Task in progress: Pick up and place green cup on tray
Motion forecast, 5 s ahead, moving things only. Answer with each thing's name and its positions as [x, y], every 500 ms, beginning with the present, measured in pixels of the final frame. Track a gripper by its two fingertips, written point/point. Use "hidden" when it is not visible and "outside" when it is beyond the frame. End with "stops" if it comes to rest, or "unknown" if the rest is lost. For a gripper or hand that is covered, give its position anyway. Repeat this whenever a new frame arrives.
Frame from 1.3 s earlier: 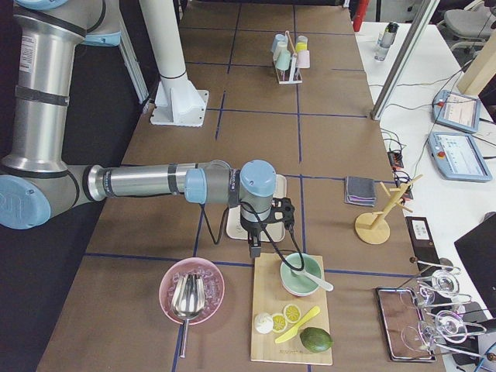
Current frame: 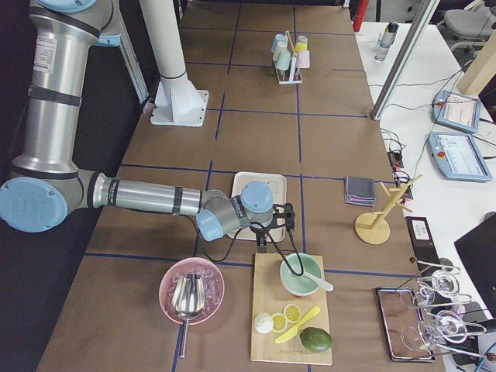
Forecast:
cream rectangular tray: [258, 206] [258, 206] [258, 206] [258, 206] [258, 206] [258, 206] [256, 204] [263, 187] [271, 167] [274, 142] [274, 120]
robot's right gripper: [262, 223]/[263, 247] [259, 223]/[259, 245] [255, 229]/[255, 246] [254, 234]/[254, 244] [253, 234]/[253, 243] [253, 235]/[253, 241] [252, 237]/[252, 238] [253, 225]/[253, 225] [264, 200]/[264, 201] [272, 165]/[272, 166] [270, 140]/[270, 141]

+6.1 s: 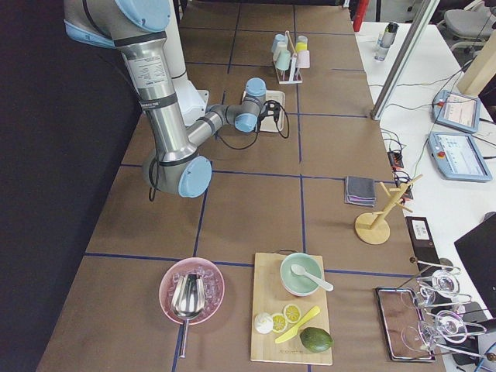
robot's left gripper: outside outside outside outside outside outside outside outside outside/[297, 1] [310, 1]/[296, 8] [304, 15]/[290, 22]
robot's right gripper: [258, 129]/[258, 130] [261, 126]/[260, 135] [278, 128]/[278, 144] [290, 166]/[296, 184] [273, 219]/[282, 242] [255, 238]/[258, 265] [253, 234]/[256, 261] [253, 233]/[256, 261] stops

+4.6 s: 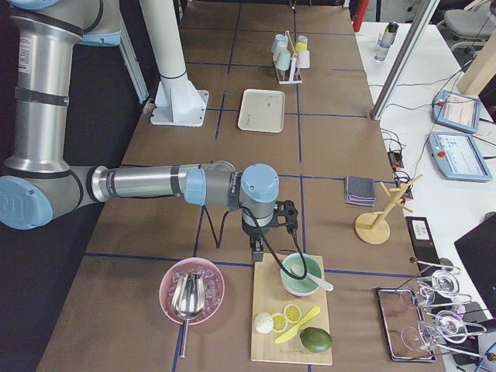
robot's left gripper: [309, 4]/[295, 11] [304, 15]/[288, 22] [299, 18]/[283, 24] [297, 17]/[282, 18] [290, 31]/[277, 29] [288, 40]/[276, 35] [291, 46]/[279, 42] [290, 49]/[279, 44] [290, 53]/[278, 48] [291, 57]/[280, 52] [290, 62]/[278, 57]
robot's right gripper: [253, 229]/[255, 257] [252, 230]/[255, 257] [252, 230]/[254, 258] [251, 231]/[253, 259] [249, 233]/[250, 261] stops

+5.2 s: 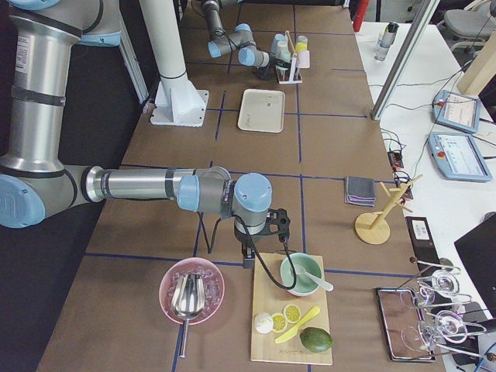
pale green cup: [284, 60] [284, 58] [284, 56] [284, 47] [284, 37] [283, 31] [277, 34] [273, 38] [272, 44] [273, 53] [271, 67]
robot's left gripper: [289, 64]/[278, 59] [289, 65]/[279, 60] [289, 63]/[281, 60] [290, 59]/[282, 56] [291, 47]/[283, 44] [289, 33]/[281, 32] [285, 31]/[276, 34] [279, 36]/[269, 44] [278, 41]/[269, 50] [282, 53]/[273, 61] [282, 67]/[272, 74]

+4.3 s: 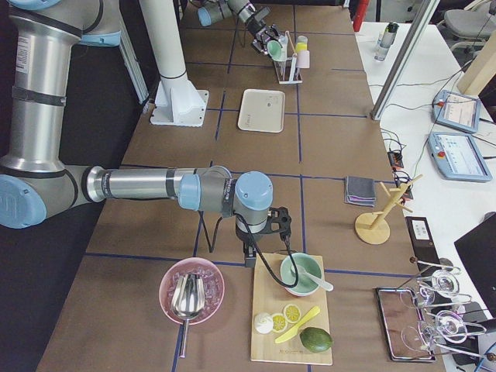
pale green cup: [274, 48] [272, 62] [270, 76] [268, 87] [266, 95] stops
robot's left gripper: [281, 48]/[272, 56] [283, 61]/[274, 68] [279, 77]/[270, 84] [274, 89]/[265, 95] [272, 96]/[263, 102] stops

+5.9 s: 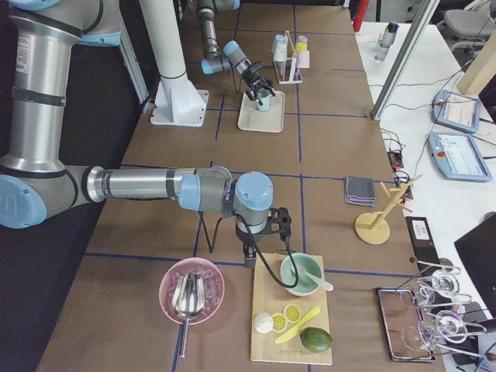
robot's left gripper: [274, 96]/[262, 105] [274, 96]/[262, 104] [275, 91]/[264, 99] [282, 85]/[270, 93] [290, 68]/[276, 77] [299, 41]/[284, 51] [310, 25]/[295, 36] [318, 1]/[307, 11] outside/[299, 3] outside/[278, 2] outside/[274, 1]

